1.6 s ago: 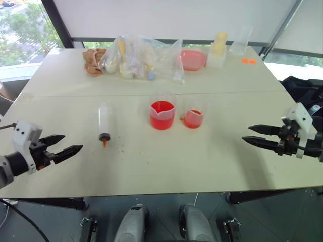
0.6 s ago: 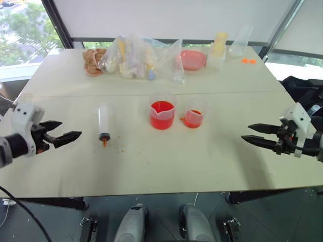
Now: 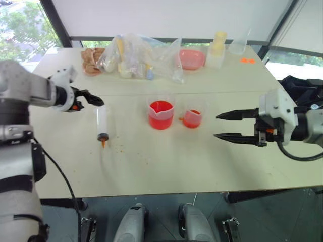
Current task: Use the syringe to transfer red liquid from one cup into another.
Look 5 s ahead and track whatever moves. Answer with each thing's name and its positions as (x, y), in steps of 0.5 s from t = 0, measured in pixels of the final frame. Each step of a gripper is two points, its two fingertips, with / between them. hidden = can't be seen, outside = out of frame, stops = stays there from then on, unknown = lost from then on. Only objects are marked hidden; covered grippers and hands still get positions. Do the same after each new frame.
clear syringe with orange tip: (104, 124) (111, 93) (118, 63) (154, 37) (166, 70) (167, 81) (166, 85) (166, 85) (166, 86) (165, 88) (167, 82)
left gripper: (104, 104)/(100, 100) (115, 81)/(110, 78) (125, 57)/(119, 56) (163, 30)/(148, 28) (174, 73)/(162, 65) (176, 84)/(163, 75) (174, 88)/(162, 79) (173, 89)/(161, 80) (173, 91)/(161, 81) (172, 93)/(161, 82) (174, 88)/(162, 78)
right gripper: (213, 135)/(215, 117) (218, 128)/(221, 111) (222, 122)/(227, 105) (227, 65)/(241, 49) (197, 46)/(210, 28) (181, 57)/(191, 39) (173, 60)/(180, 46) (171, 61)/(176, 49) (171, 62)/(174, 51) (169, 60)/(170, 56) (172, 51)/(172, 47)

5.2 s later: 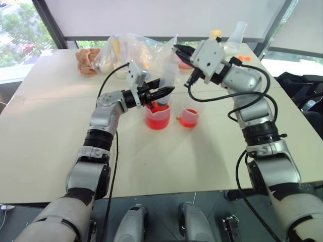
clear syringe with orange tip: (168, 81) (164, 78) (182, 60) (199, 62) (202, 78) (203, 79) (204, 83) (201, 79) (184, 40) (143, 70) (121, 116)
left gripper: (175, 88)/(163, 78) (170, 87)/(157, 79) (190, 70)/(175, 61) (208, 69)/(193, 60) (209, 86)/(196, 76) (209, 88)/(197, 77) (211, 90)/(198, 80) (209, 84)/(196, 75) (193, 31)/(182, 28) (151, 61)/(142, 59) (127, 113)/(120, 109)
right gripper: (173, 49)/(174, 45) (188, 58)/(202, 38) (231, 44)/(259, 19) (238, 37)/(269, 10) (216, 47)/(241, 18) (212, 48)/(218, 37) (210, 57)/(211, 51) (207, 61)/(227, 43) (221, 81)/(242, 60) (199, 122)/(208, 98) (174, 148)/(176, 123)

